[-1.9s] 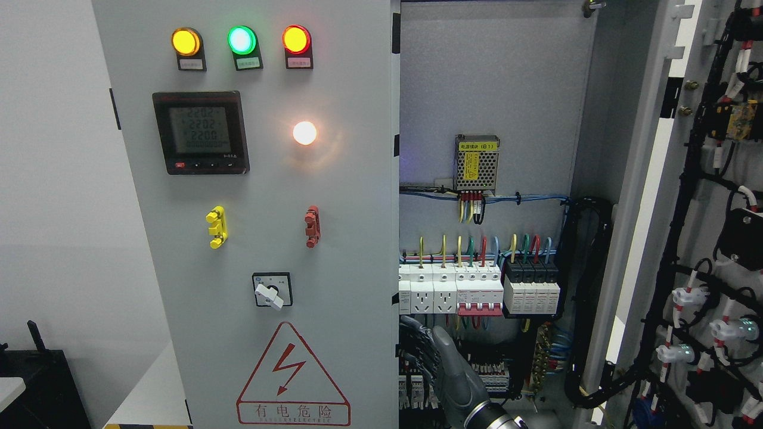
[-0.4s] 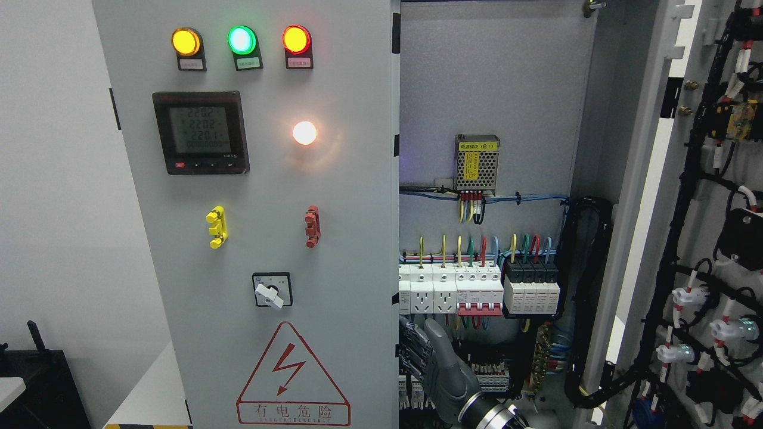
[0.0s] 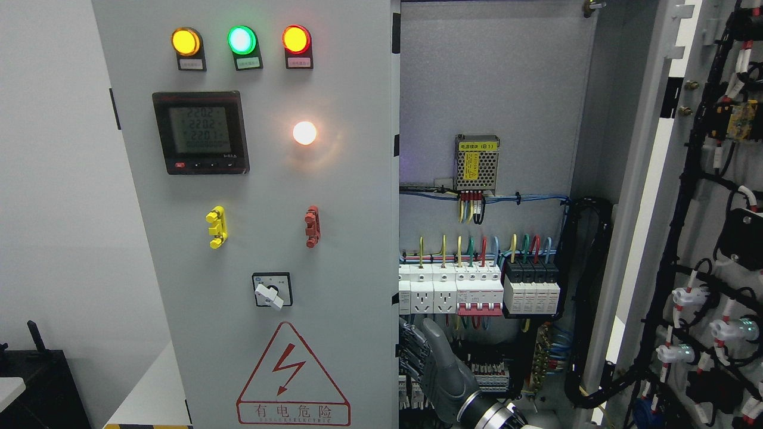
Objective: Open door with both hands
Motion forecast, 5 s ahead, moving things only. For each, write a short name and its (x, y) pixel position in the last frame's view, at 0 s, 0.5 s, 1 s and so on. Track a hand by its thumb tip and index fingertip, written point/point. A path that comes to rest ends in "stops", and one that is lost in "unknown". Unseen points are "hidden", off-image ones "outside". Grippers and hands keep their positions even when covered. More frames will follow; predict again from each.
grey cabinet door with meter and indicator lights: (267, 209) (267, 209) (266, 209) (265, 209) (264, 209) (262, 210) (261, 211) (260, 211) (256, 212) (251, 213) (244, 215)
right robot hand: (427, 319)/(386, 317) (426, 317)/(385, 317) (426, 317)/(385, 317) (426, 317)/(385, 317) (425, 319)/(384, 319) (423, 321)/(383, 323) (420, 324)/(382, 328) (416, 326)/(378, 334) (407, 329)/(372, 340) (398, 333)/(366, 346) (386, 344)/(354, 358)

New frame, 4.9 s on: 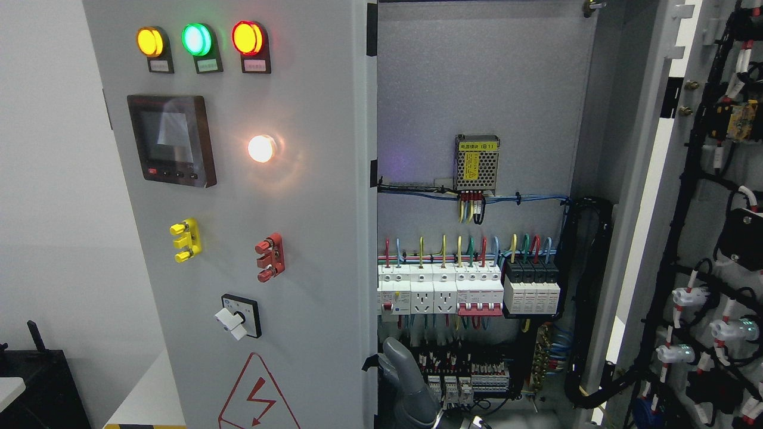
grey cabinet door with meter and indicator lights: (246, 214) (238, 215) (229, 216) (215, 217) (193, 218) (165, 219) (137, 220) (109, 221) (88, 223) (72, 226) (72, 226)
right robot hand: (389, 341)/(356, 355) (373, 355)/(343, 371) (359, 370)/(329, 387) (347, 386)/(309, 408) (329, 405)/(286, 414) outside outside outside outside outside outside

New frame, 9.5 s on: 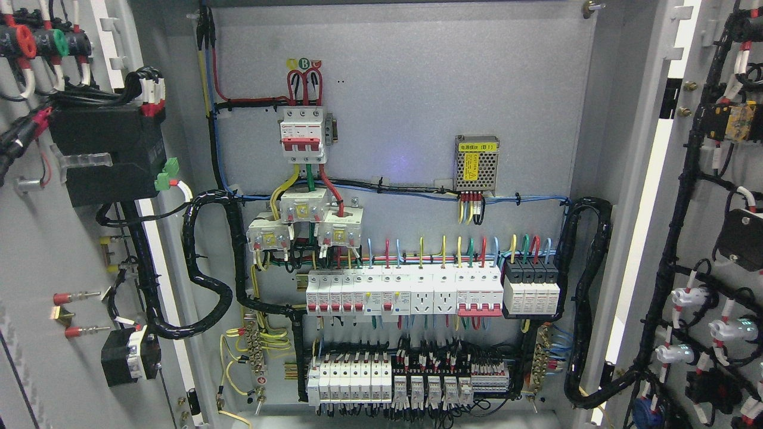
grey cabinet door with meter and indicator lights: (73, 226) (71, 227) (70, 227) (69, 228) (67, 230) (65, 231) (64, 233) stops

